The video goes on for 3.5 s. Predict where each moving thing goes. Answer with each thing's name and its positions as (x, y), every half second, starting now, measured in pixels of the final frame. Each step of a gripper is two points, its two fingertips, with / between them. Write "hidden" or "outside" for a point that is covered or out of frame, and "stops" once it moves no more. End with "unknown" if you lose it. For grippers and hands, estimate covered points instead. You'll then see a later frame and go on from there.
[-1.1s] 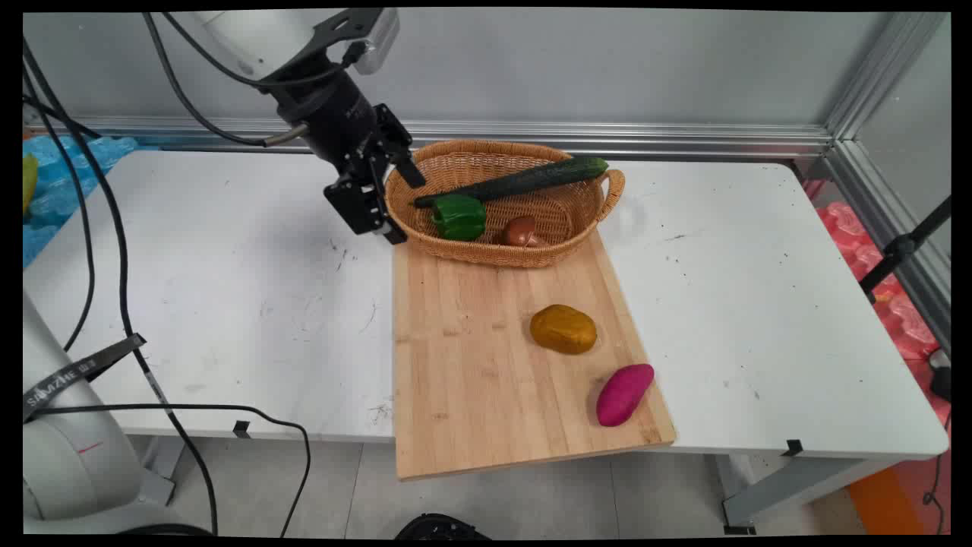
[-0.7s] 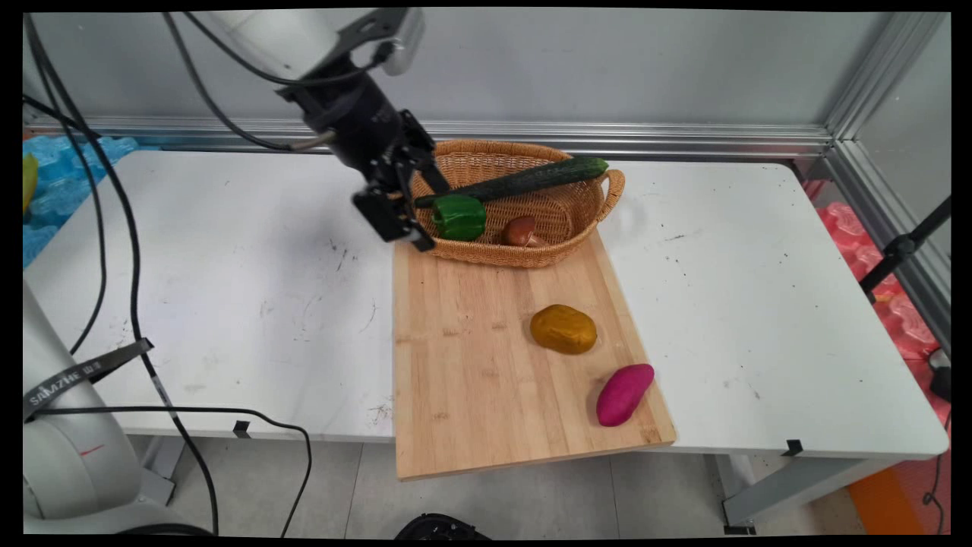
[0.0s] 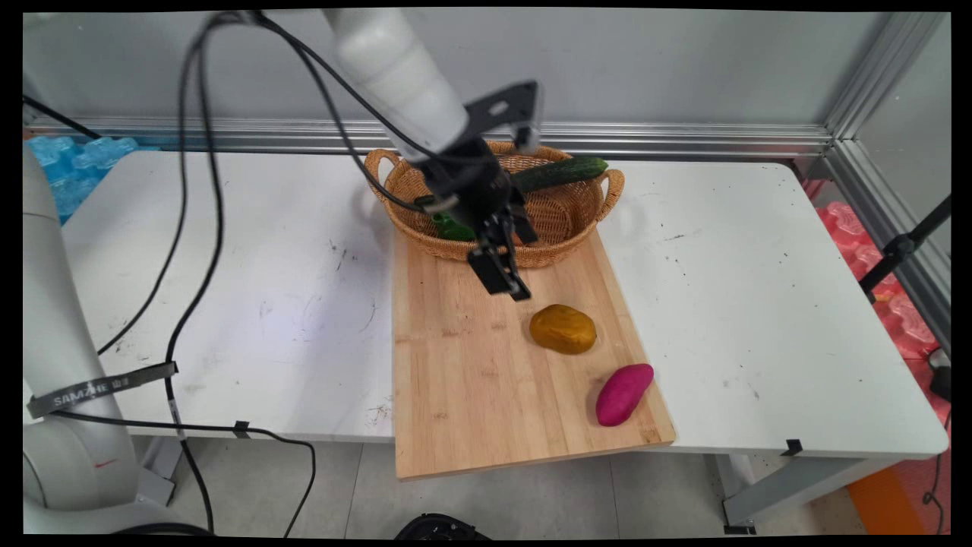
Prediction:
yellow-brown potato: (563, 328) (563, 328) (564, 328) (561, 311) (549, 261) (537, 217) (527, 182) (519, 160)
black robot gripper: (522, 296)/(530, 239) (550, 332)/(556, 278) (563, 349)/(568, 300) (564, 334)/(567, 294) (554, 284)/(557, 246) (544, 238)/(546, 203) (535, 200)/(537, 170) (528, 175)/(530, 147)

